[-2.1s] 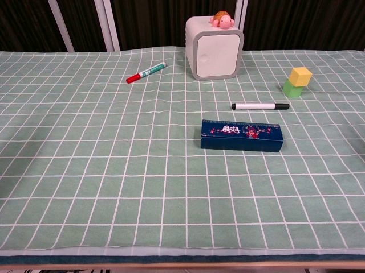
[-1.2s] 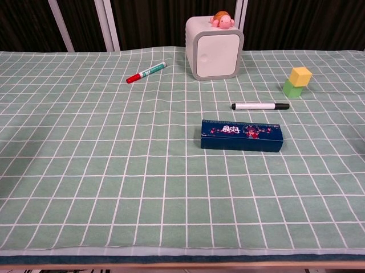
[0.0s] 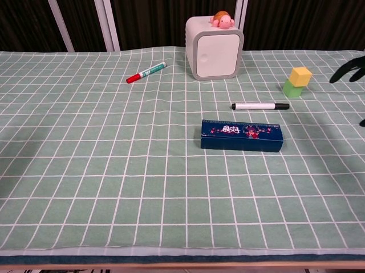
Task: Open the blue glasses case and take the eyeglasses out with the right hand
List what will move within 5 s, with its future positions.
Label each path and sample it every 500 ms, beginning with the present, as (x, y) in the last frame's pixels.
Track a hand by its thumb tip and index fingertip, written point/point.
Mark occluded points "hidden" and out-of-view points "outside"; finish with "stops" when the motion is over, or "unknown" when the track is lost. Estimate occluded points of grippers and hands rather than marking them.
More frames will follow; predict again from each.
right robot hand: (360, 124)/(331, 81) (285, 132)/(263, 100) (242, 138)/(227, 112) (225, 138)/(213, 114) (213, 140)/(203, 117) (206, 140)/(197, 116) stops

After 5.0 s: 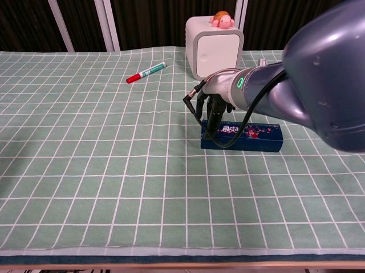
blue glasses case: (242, 136) (242, 136) (242, 138) (244, 139) (247, 141) (244, 139) (239, 131) (241, 130) (248, 129) (255, 130) (260, 133)
right robot hand: (205, 138)/(199, 118) (205, 138)/(200, 118) (206, 136)/(200, 119) (208, 138)/(201, 121) (212, 139)/(203, 124) (209, 137)/(200, 122) (206, 131)/(196, 116) (208, 130)/(199, 115) (215, 130)/(206, 115) (222, 131)/(213, 118) (227, 130)/(218, 122)

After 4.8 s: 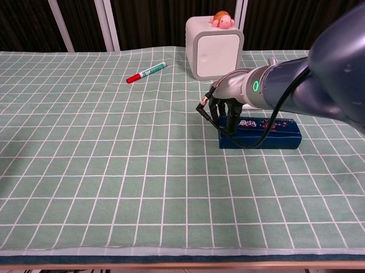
blue glasses case: (259, 133) (261, 133) (262, 132) (262, 130) (261, 129) (261, 128) (261, 126) (260, 125) (259, 126) (261, 127) (267, 128)
right robot hand: (226, 133)/(217, 123) (229, 127)/(220, 122) (231, 123)/(218, 106) (249, 121)/(231, 98) (272, 129)/(248, 104) (292, 141)/(263, 111) (308, 152)/(278, 118) (318, 157)/(290, 123) (321, 160)/(294, 126) (324, 166)/(297, 132) (332, 165)/(305, 132)

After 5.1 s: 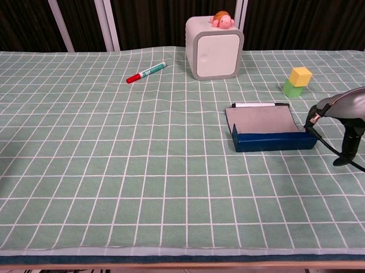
blue glasses case: (269, 129) (273, 127) (273, 127) (272, 125) (271, 125) (263, 124) (249, 123) (235, 125) (224, 126) (217, 125) (217, 125)
thin-framed eyeglasses: hidden hidden hidden hidden hidden (276, 133) (264, 127) (253, 125) (241, 123) (232, 122) (232, 122)
white marker with black cap: (261, 106) (260, 105) (260, 105) (260, 105) (260, 105) (258, 102) (257, 97) stops
right robot hand: (334, 164)/(307, 131) (335, 157)/(311, 123) (313, 151)/(291, 119) (312, 139)/(289, 103) (314, 133)/(294, 99) (309, 126)/(289, 94) (291, 116)/(276, 83) (275, 117)/(260, 84) (259, 117)/(245, 85) (245, 104)/(234, 69) (261, 98)/(242, 53)

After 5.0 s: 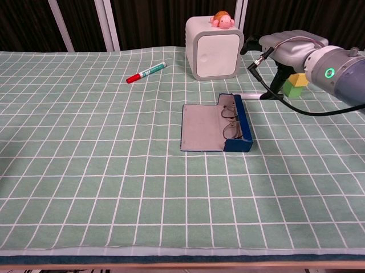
blue glasses case: (217, 125) (217, 125) (217, 125) (217, 125) (217, 126) (219, 127) (223, 129) (227, 131) (232, 131) (239, 131) (245, 130)
thin-framed eyeglasses: (232, 122) (232, 122) (232, 122) (232, 122) (232, 122) (233, 122) (236, 123) (238, 123) (242, 121) (246, 119) (248, 117)
right robot hand: (261, 98)/(242, 53) (296, 135)/(257, 88) (292, 148)/(247, 99) (272, 164)/(227, 115) (275, 174)/(229, 128) (285, 178)/(243, 134) (295, 178)/(254, 137) (302, 174)/(261, 135) (306, 166)/(267, 130) (311, 158)/(276, 123) (313, 151)/(279, 118)

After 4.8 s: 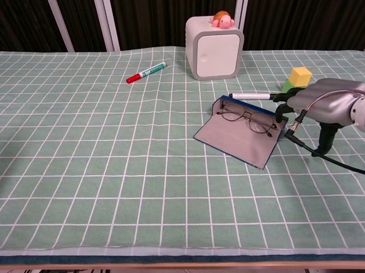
blue glasses case: (242, 131) (248, 129) (252, 126) (255, 124) stops
thin-framed eyeglasses: (247, 118) (249, 115) (250, 113) stops
right robot hand: (313, 154)/(278, 121) (313, 146)/(281, 114) (311, 141)/(282, 110) (309, 136)/(282, 107) (307, 133)/(281, 104) (303, 127)/(277, 96) (283, 107)/(265, 78) (268, 101)/(254, 74) (255, 105)/(245, 83) (249, 106)/(241, 91) (249, 105)/(242, 93)

